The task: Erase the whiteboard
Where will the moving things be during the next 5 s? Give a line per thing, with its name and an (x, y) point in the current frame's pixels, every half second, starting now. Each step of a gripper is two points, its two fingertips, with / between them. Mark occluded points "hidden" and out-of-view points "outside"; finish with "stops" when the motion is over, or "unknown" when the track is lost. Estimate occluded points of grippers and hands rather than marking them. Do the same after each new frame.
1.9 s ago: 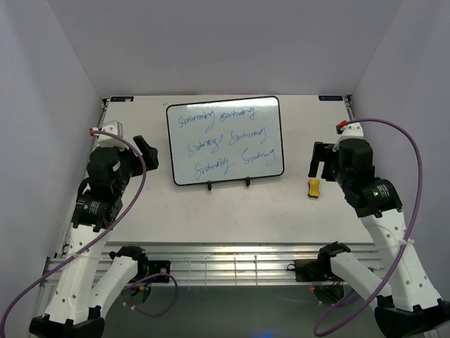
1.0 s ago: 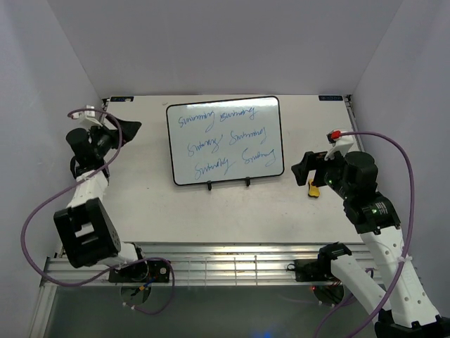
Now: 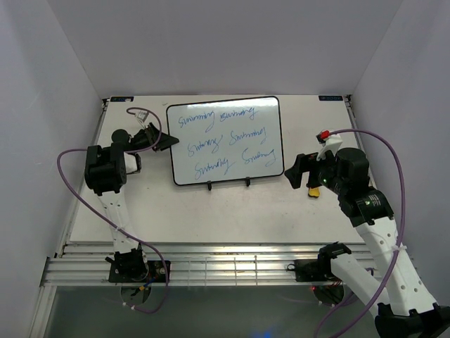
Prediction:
black-framed whiteboard: (226, 141) (226, 141) (226, 140) (226, 139) (223, 136) (222, 128) (224, 113) (223, 116) (221, 128) (221, 134) (222, 144)
robot's left gripper: (179, 142)/(179, 140) (181, 137)/(181, 137) (182, 135)/(182, 135) (182, 131)/(182, 131) (180, 122)/(180, 121) (180, 117)/(180, 116) (180, 102)/(180, 102) (173, 100)/(173, 100) (173, 117)/(173, 117) (173, 119)/(173, 119) (177, 130)/(177, 130)
robot's right gripper: (286, 171)/(308, 166) (283, 177)/(306, 172) (285, 175)/(308, 171) (290, 173)/(314, 170) (294, 170)/(319, 169) (293, 171)/(318, 170) (302, 173)/(325, 177) (307, 184)/(325, 190) (308, 187)/(321, 190) (308, 186)/(317, 188) (309, 178)/(317, 180)

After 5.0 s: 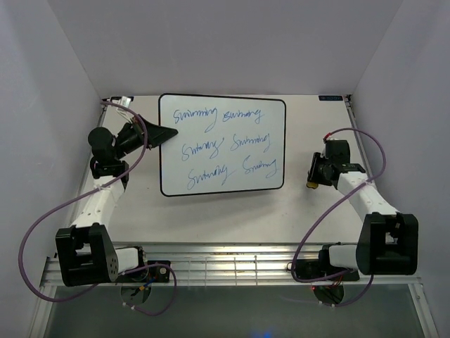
black-framed whiteboard: (221, 144) (236, 181) (238, 192) (238, 194) (238, 196) (239, 198) (239, 200) (240, 201) stops
yellow eraser: (313, 180) (284, 159) (233, 173) (200, 173) (197, 169) (212, 168) (205, 168) (193, 171) (199, 177) (210, 181) (220, 184)
robot's left gripper: (177, 130)/(177, 130) (195, 163)/(195, 163) (196, 176)/(196, 176) (196, 179)/(196, 179) (195, 180)/(196, 180) (195, 183)/(196, 183) (196, 184)/(196, 184) (196, 185)/(196, 185) (196, 189)/(196, 188) stops
robot's right gripper: (309, 178)/(317, 180) (280, 158)/(286, 158) (230, 175)/(236, 171) (197, 174)/(204, 169) (193, 172)/(200, 167) (210, 168)/(217, 165) (208, 170)/(214, 166) (186, 174)/(192, 169) (207, 179)/(213, 175) (235, 180)/(241, 178) (214, 188)/(220, 184)

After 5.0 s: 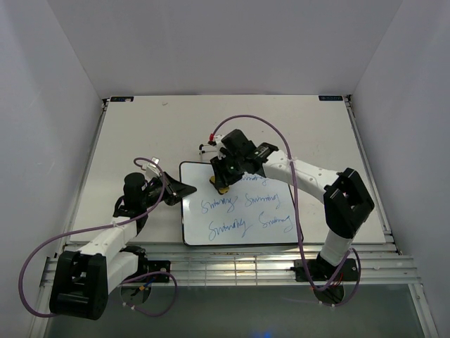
yellow eraser: (219, 184) (222, 181) (217, 178) (217, 176) (248, 178) (234, 182) (258, 181) (258, 179) (240, 178) (263, 178) (282, 181)
robot's right gripper: (215, 187)/(221, 183) (220, 185)/(226, 182) (207, 177)/(213, 174) (216, 177)/(221, 174) (250, 179)/(256, 178) (226, 184)/(232, 182) (256, 182)/(261, 181) (272, 181)/(277, 181) (228, 180)/(233, 178) (265, 178)/(270, 179) (281, 178)/(287, 180)

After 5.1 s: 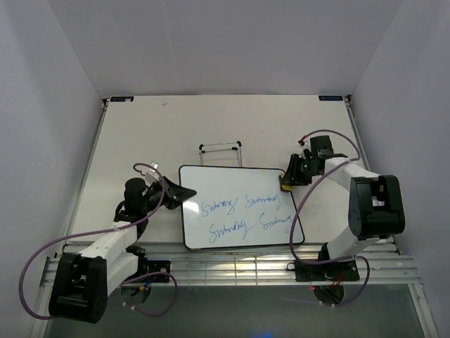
yellow eraser: (285, 182) (258, 186) (208, 205) (208, 210) (226, 202) (214, 210) (234, 205) (222, 206) (253, 197) (277, 191) (265, 194)
robot's right gripper: (281, 182)/(287, 183) (253, 188)/(259, 187) (202, 209)/(208, 204) (203, 212)/(209, 207) (223, 203)/(230, 199) (203, 213)/(209, 209) (238, 204)/(244, 202) (218, 207)/(224, 204) (252, 198)/(258, 197) (276, 191)/(282, 193) (265, 195)/(271, 195)

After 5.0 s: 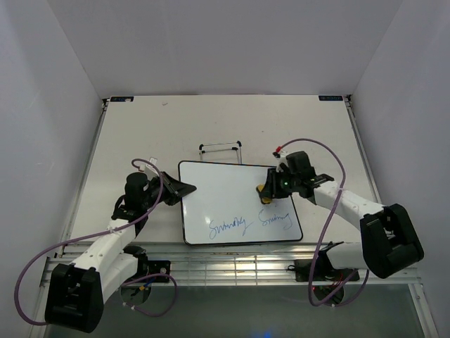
yellow eraser: (264, 194) (246, 196) (286, 197) (279, 199) (243, 215) (216, 220) (237, 214) (245, 215) (216, 220) (213, 219) (219, 221)
robot's right gripper: (260, 195)/(266, 194) (243, 197)/(249, 196) (284, 197)/(289, 200) (275, 198)/(280, 199) (236, 217)/(241, 215) (208, 224)/(214, 220) (240, 214)/(246, 211) (246, 219)/(252, 217) (213, 224)/(218, 221) (207, 220)/(212, 217) (222, 222)/(229, 219)

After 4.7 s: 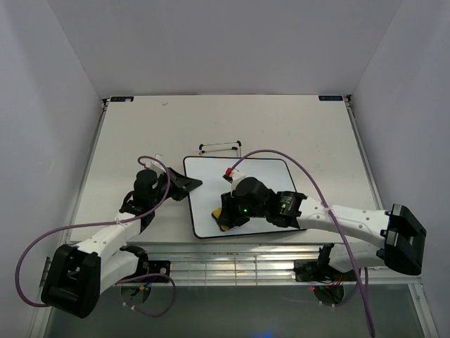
black-framed whiteboard: (244, 196) (244, 197) (244, 197) (244, 198) (241, 198) (237, 199) (230, 201) (225, 202) (224, 201) stops
yellow eraser: (221, 219) (218, 223) (240, 215) (263, 206) (275, 203) (270, 207) (265, 210) (272, 211) (273, 214) (255, 218) (257, 217)
robot's left gripper: (200, 182)/(200, 182) (200, 183)/(200, 182) (200, 183)/(200, 183) (200, 183)/(200, 183) (197, 183)/(197, 182) (195, 183)/(195, 183) (189, 185)/(189, 185) (183, 186)/(184, 186) (183, 183)/(183, 183) stops
robot's right gripper: (218, 221)/(224, 218) (217, 224)/(223, 221) (208, 223)/(214, 220) (265, 206)/(270, 207) (273, 201)/(279, 202) (271, 205)/(277, 207) (248, 214)/(254, 213) (270, 212)/(277, 213) (273, 212)/(279, 213) (245, 220)/(250, 219) (255, 216)/(260, 217)

